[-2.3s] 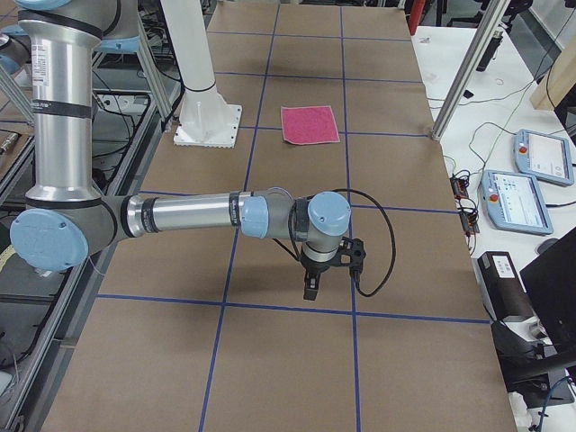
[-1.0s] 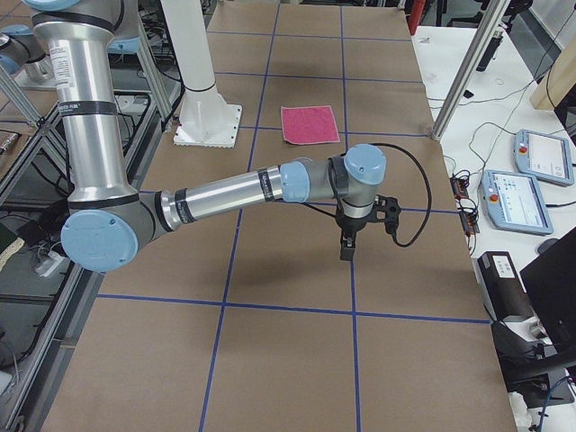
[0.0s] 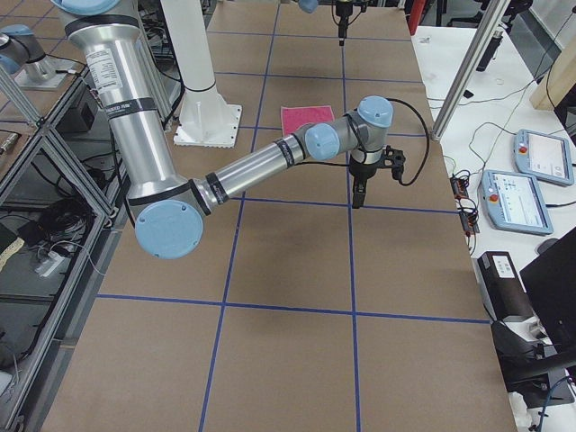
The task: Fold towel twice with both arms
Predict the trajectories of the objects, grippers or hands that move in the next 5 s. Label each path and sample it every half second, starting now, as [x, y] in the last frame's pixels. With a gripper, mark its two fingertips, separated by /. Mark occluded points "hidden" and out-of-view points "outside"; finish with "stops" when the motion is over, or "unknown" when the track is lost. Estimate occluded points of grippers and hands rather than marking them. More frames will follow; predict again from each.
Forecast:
robot's left gripper: [344, 36]/[341, 43] [319, 66]/[322, 71] [304, 82]/[309, 85] [297, 88]/[303, 89] [295, 88]/[300, 90] stops
robot's right gripper: [357, 184]/[356, 206] [348, 169]/[347, 192] [337, 152]/[335, 176] [328, 145]/[323, 168] [308, 135]/[303, 157] [293, 130]/[289, 151] [290, 126]/[286, 146] [288, 125]/[283, 145] [290, 127]/[285, 146] [290, 129]/[286, 145] [288, 133]/[287, 139]

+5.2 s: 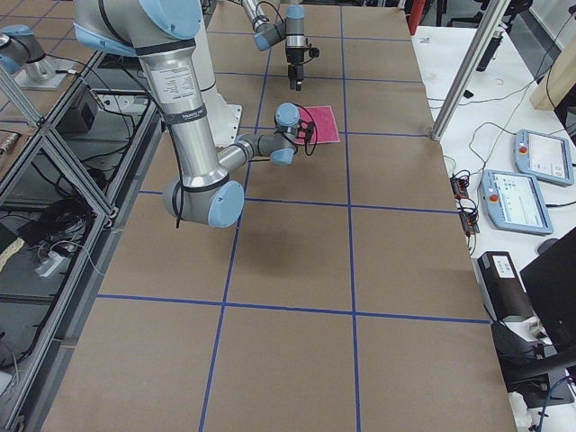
robot's left gripper: [292, 88]/[297, 90] [291, 89]/[297, 91] [286, 96]/[290, 98] [280, 102]/[285, 105] [281, 106]/[284, 109] [281, 107]/[284, 109] [282, 109]/[283, 109] [283, 109]/[283, 109] [282, 107]/[282, 107] [288, 105]/[288, 105] [300, 101]/[301, 101]
robot's right gripper: [288, 134]/[287, 138] [288, 135]/[288, 136] [288, 134]/[288, 134] [288, 133]/[288, 133] [288, 133]/[288, 133] [288, 133]/[288, 133] [288, 133]/[288, 133] [287, 129]/[287, 129] [285, 127]/[285, 127] [287, 127]/[287, 128] [300, 131]/[300, 131]

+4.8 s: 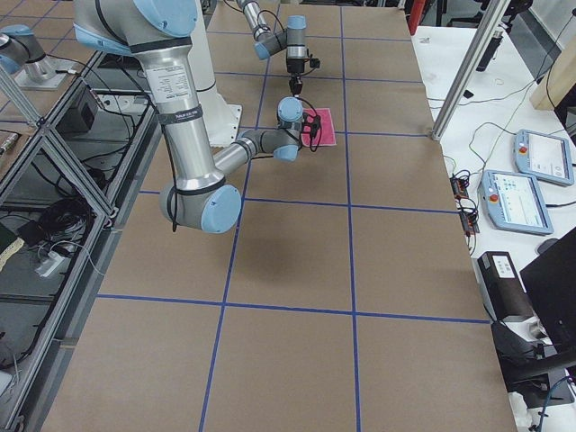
robot's left gripper: [294, 103]/[294, 103] [306, 101]/[306, 101] [310, 100]/[310, 100] [311, 100]/[311, 100] [312, 101]/[312, 101] [314, 101]/[314, 101] [316, 101]/[316, 101] [317, 102]/[317, 102] [316, 102]/[318, 103] [314, 98]/[321, 101] [316, 96]/[324, 98]
robot's right gripper: [294, 129]/[294, 129] [306, 132]/[306, 132] [317, 131]/[317, 131] [323, 130]/[323, 130] [325, 133]/[325, 133] [326, 134]/[326, 134] [327, 133]/[327, 133] [327, 133]/[327, 134] [329, 131]/[327, 136] [332, 122]/[325, 139] [334, 121]/[326, 140]

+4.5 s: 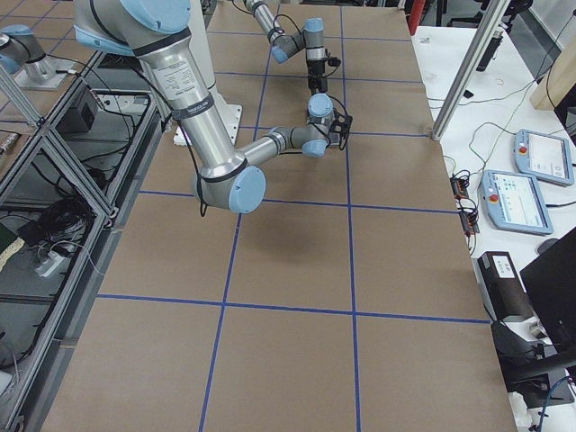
pink and grey towel: [321, 124] [320, 124] [318, 124] [316, 124] [313, 123] [305, 122] [297, 121] [290, 121] [287, 121] [282, 121] [282, 122]
robot's left gripper: [314, 98]/[321, 101] [316, 96]/[324, 98] [323, 90]/[332, 93] [326, 88]/[335, 91] [326, 88]/[335, 91] [328, 86]/[338, 89] [329, 84]/[339, 86] [329, 83]/[339, 86] [329, 82]/[339, 85] [327, 81]/[337, 84] [324, 80]/[334, 82]
robot's right gripper: [332, 122]/[325, 139] [334, 121]/[326, 140] [325, 128]/[315, 145] [318, 131]/[310, 146] [316, 137]/[315, 138] [315, 136]/[315, 136] [284, 121]/[284, 122] [266, 108]/[266, 108] [270, 101]/[267, 105] [285, 92]/[277, 108] [312, 95]/[302, 114]

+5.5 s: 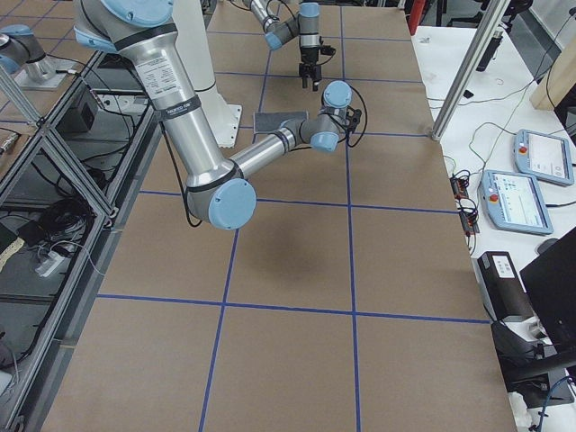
robot's left gripper: [303, 88]/[312, 91] [271, 99]/[278, 104] [257, 105]/[263, 110] [253, 107]/[258, 113] [250, 110]/[254, 116] [250, 112]/[254, 117] [250, 113]/[253, 118] [252, 114]/[255, 118] [253, 114]/[255, 118] [255, 116]/[255, 116] [260, 114]/[260, 114]
robot's right gripper: [330, 114]/[322, 134] [339, 129]/[330, 150] stops

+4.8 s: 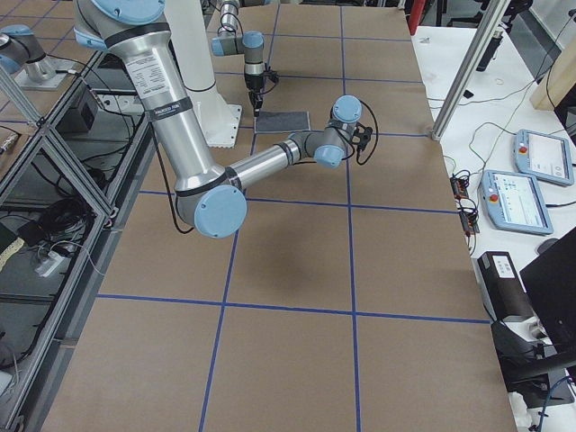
pink and grey towel: [283, 121] [289, 121] [295, 121] [301, 123] [304, 122] [305, 121] [307, 120] [308, 119] [312, 117] [315, 116] [320, 114]
robot's left gripper: [256, 115]/[256, 115] [269, 112]/[269, 112] [285, 112]/[285, 112] [299, 116]/[299, 116] [308, 116]/[308, 116] [311, 114]/[311, 114] [311, 113]/[312, 113] [316, 110]/[316, 110] [319, 109]/[320, 109] [323, 109]/[323, 109] [328, 106]/[329, 106]

